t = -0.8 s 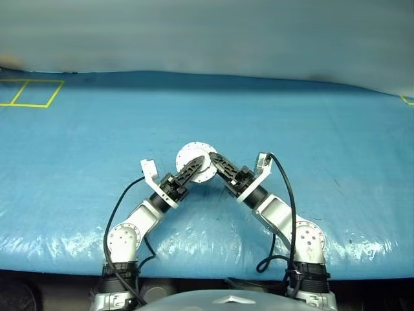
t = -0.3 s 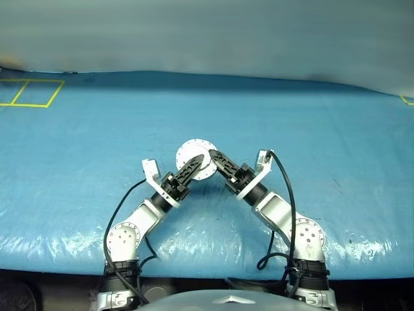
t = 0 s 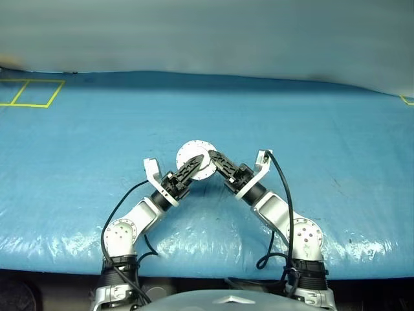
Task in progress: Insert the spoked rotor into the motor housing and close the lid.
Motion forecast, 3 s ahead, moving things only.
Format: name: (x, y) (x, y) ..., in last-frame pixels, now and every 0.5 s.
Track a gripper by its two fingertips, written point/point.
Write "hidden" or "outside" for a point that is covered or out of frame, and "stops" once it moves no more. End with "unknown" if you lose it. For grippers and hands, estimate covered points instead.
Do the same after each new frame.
round silver motor housing: (197, 161) (198, 160) (162, 145) (151, 149) (147, 153) stops
left gripper: (203, 155)/(200, 167) (204, 154)/(201, 165) (168, 139)/(166, 151) (144, 144)/(135, 156) (121, 150)/(100, 159) (154, 150)/(126, 146) (170, 162)/(141, 158)
right gripper: (209, 151)/(211, 162) (210, 151)/(212, 163) (217, 150)/(219, 162) (218, 154)/(224, 162) (214, 157)/(226, 160) (238, 155)/(257, 153) (257, 166)/(279, 164)

